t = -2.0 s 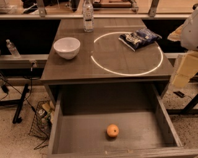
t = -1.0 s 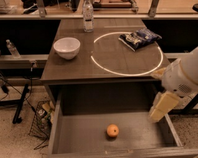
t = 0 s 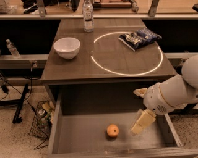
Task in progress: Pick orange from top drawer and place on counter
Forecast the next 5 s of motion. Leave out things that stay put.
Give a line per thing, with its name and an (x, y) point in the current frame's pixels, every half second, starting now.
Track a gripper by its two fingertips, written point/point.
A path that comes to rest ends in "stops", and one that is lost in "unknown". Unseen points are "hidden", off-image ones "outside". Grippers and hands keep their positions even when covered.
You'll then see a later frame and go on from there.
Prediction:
orange: (113, 131) (113, 131) (113, 131) (113, 131) (113, 131) (113, 130) (114, 127) (113, 121) (111, 114) (110, 106) (108, 93)
robot gripper: (134, 92)/(131, 134) (129, 98)/(121, 136) (125, 101)/(113, 136) (124, 107)/(111, 141) (120, 112)/(108, 141) (114, 117)/(104, 139) (111, 119)/(105, 131) (109, 112)/(104, 125) (106, 106)/(102, 119) (104, 97)/(100, 110) (101, 84)/(97, 98)

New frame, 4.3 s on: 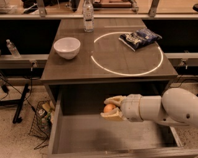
orange: (110, 110) (108, 97) (106, 84) (98, 61) (91, 43) (98, 41) (106, 44) (112, 48) (114, 53) (114, 53) (113, 53)
robot gripper: (105, 102)/(101, 114) (102, 88)/(98, 102) (99, 74)/(95, 90) (91, 52)/(88, 67) (84, 34)/(82, 48) (91, 33)/(89, 45) (101, 36)/(97, 47) (108, 42)/(104, 51) (110, 47)/(106, 56) (111, 46)/(105, 57) (114, 39)/(103, 62)

